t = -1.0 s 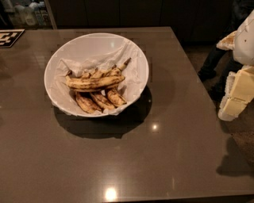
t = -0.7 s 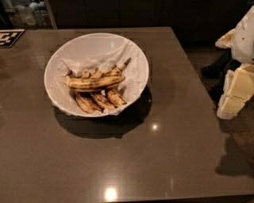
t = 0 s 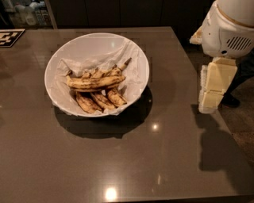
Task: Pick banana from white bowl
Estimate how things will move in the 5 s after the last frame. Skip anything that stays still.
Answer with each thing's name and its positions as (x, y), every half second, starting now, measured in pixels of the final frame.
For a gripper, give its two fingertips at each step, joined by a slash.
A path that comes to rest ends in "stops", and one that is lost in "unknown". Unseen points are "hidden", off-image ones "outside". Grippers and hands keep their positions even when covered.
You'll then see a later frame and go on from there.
robot gripper: (191, 42)/(206, 111) (180, 39)/(196, 109) (154, 38)/(176, 106) (121, 36)/(150, 104) (107, 32)/(140, 101) (99, 31)/(127, 96) (89, 35)/(114, 91) (94, 53)/(111, 93) (98, 67)/(110, 94) (104, 73)/(112, 98) (107, 77)/(113, 95)

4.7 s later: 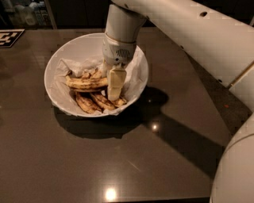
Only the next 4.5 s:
brown-spotted banana: (94, 83) (95, 83) (95, 84) (94, 85) (92, 90) (94, 93) (101, 92) (109, 89) (119, 90) (133, 96)
robot gripper: (106, 75)/(113, 99) (108, 78)/(113, 93) (108, 79)/(112, 91) (106, 78)/(111, 91) (98, 78)/(107, 91) (98, 79)/(106, 93) (104, 78)/(113, 94) (111, 76)/(120, 94) (123, 78)/(131, 99) (139, 84)/(146, 108)

